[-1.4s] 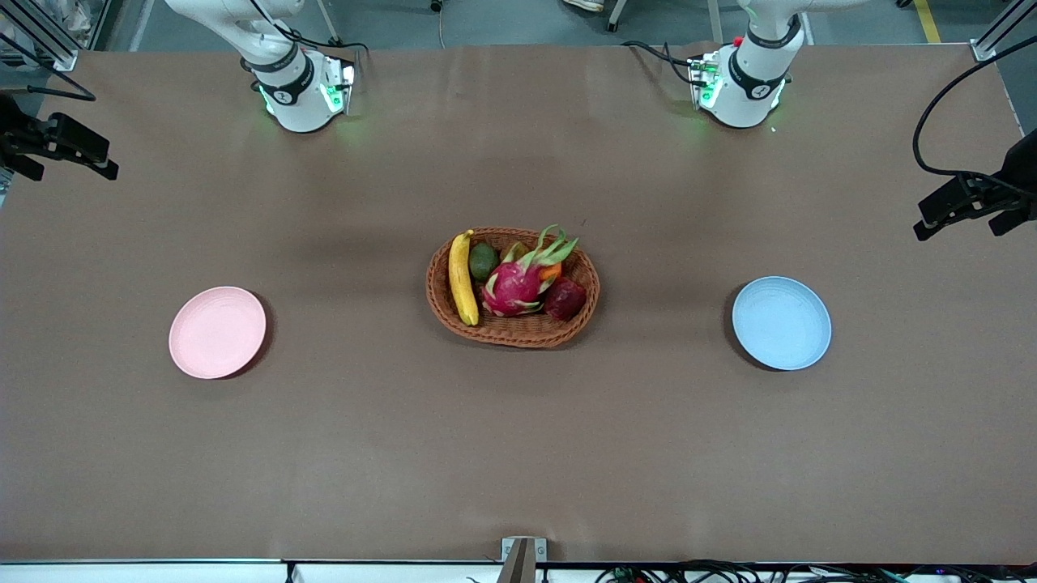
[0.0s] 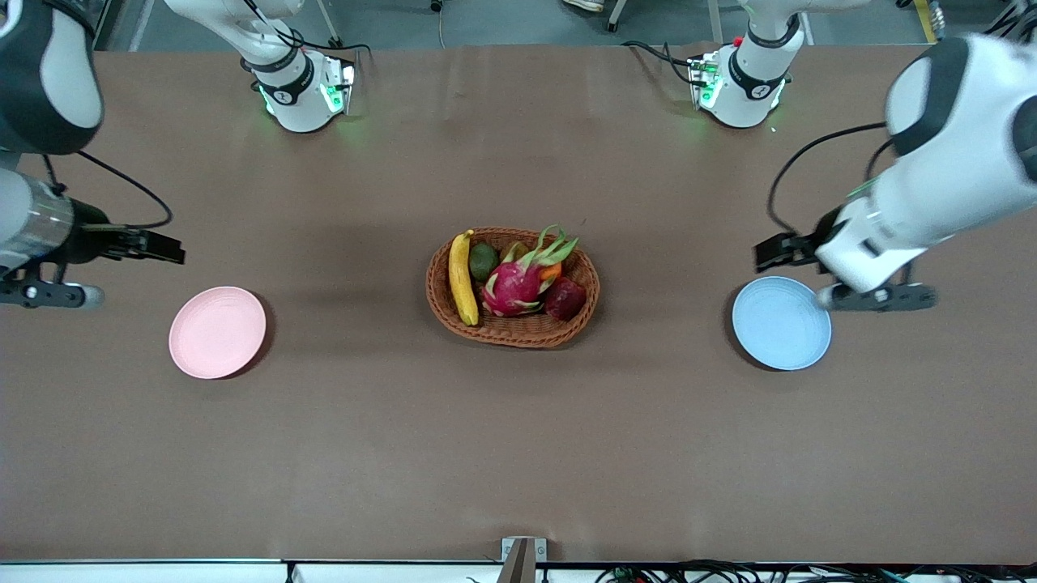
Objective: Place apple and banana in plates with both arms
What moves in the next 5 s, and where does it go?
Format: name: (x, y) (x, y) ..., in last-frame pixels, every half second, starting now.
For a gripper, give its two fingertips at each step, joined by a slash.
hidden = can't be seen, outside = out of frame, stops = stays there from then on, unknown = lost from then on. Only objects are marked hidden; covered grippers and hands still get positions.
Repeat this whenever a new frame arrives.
yellow banana: (462, 279) (462, 279) (462, 279) (462, 279) (462, 279) (461, 279) (448, 281) (377, 287) (278, 303) (231, 324) (216, 330)
dark red apple: (564, 298) (564, 298) (564, 298) (564, 298) hidden hidden hidden hidden hidden (708, 303) (745, 302)
robot's left gripper: (756, 269)/(813, 269) (645, 299)/(696, 291) (570, 309)/(615, 295) (551, 315)/(591, 296) (546, 310)/(584, 292) (548, 305)/(586, 288) (547, 310)/(579, 291) (547, 311)/(577, 293) (570, 313)/(602, 293) (651, 314)/(688, 295) (738, 300)/(779, 289)
robot's right gripper: (127, 254)/(185, 258) (305, 253)/(352, 268) (409, 235)/(449, 254) (431, 244)/(467, 262) (440, 236)/(475, 253) (455, 238)/(470, 245) (448, 237)/(463, 244) (356, 236)/(373, 241) (233, 263)/(249, 263) (177, 301)/(191, 297) (177, 315)/(194, 309)

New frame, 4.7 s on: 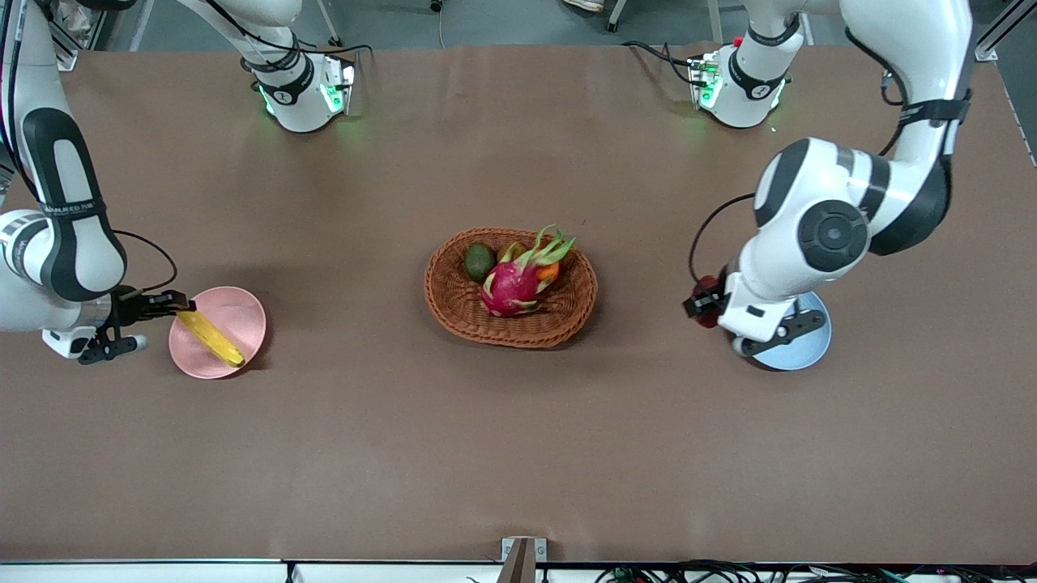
yellow banana: (209, 334) (222, 326) (225, 324) stops
dark red apple: (708, 303) (776, 301) (785, 307) (786, 315) (786, 318) (789, 328) (802, 340) stops
robot's left gripper: (693, 310)/(732, 293) (766, 299)/(806, 292) (786, 304)/(825, 302) (779, 311)/(815, 310) (774, 315)/(810, 314) (790, 314)/(838, 313) (846, 265)/(904, 264) (900, 235)/(971, 236) (908, 234)/(979, 235) stops
robot's right gripper: (178, 310)/(192, 305) (159, 323)/(188, 311) (122, 329)/(162, 316) (87, 286)/(141, 281) (61, 283)/(120, 279) (49, 256)/(111, 254) (72, 225)/(135, 223) (57, 197)/(121, 196) (45, 168)/(111, 167) (22, 161)/(93, 160) (15, 164)/(87, 164)

